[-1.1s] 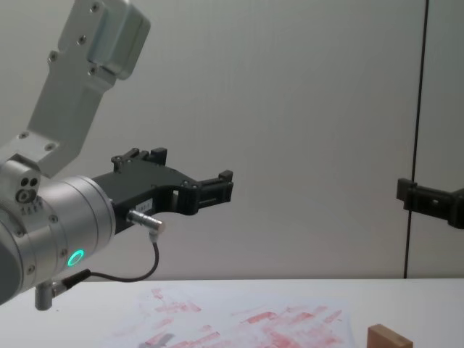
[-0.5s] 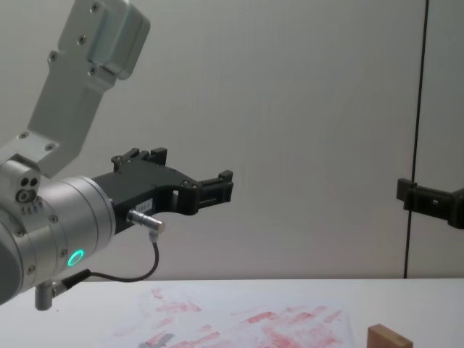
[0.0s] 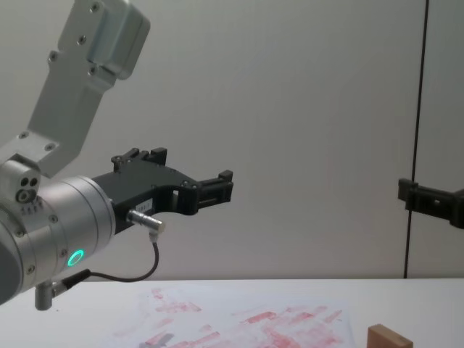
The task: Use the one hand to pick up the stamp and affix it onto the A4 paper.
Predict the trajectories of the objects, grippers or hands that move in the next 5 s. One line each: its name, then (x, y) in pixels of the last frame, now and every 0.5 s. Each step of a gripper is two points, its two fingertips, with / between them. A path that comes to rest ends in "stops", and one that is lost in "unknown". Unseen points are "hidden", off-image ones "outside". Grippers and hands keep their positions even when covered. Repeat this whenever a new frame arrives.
wooden block stamp: (389, 347) (389, 347) (389, 347) (389, 347) (389, 347) (389, 347) (389, 347) (389, 346) (382, 336) (343, 289) (306, 287)
robot's right gripper: (404, 180)/outside (438, 199)/outside (436, 260)/outside (405, 304)/outside (372, 321)/(430, 298) (355, 331)/(411, 307) (354, 335)/(402, 314) (365, 331)/(388, 321) (372, 322)/(385, 317) (331, 258)/(344, 254) (293, 269)/(306, 264)

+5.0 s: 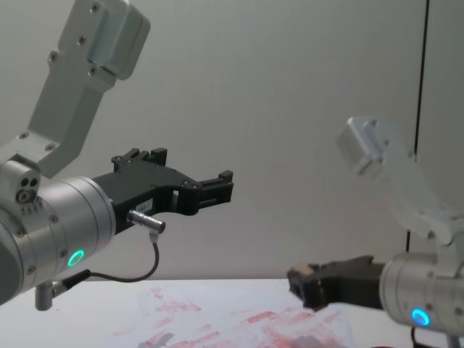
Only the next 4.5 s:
wooden block stamp: (306, 287) (296, 339) (294, 347) (307, 317) (344, 296) (395, 300) (405, 319) (395, 334) (392, 342) (394, 347)
robot's right gripper: (293, 269)/(306, 264) (284, 321)/(296, 314) (282, 340)/(294, 333) (281, 318)/(294, 312) (324, 267)/(337, 263) (384, 279)/(397, 275) (388, 301)/(401, 296) (377, 318)/(389, 311) (368, 329)/(389, 317) (355, 338)/(400, 313)

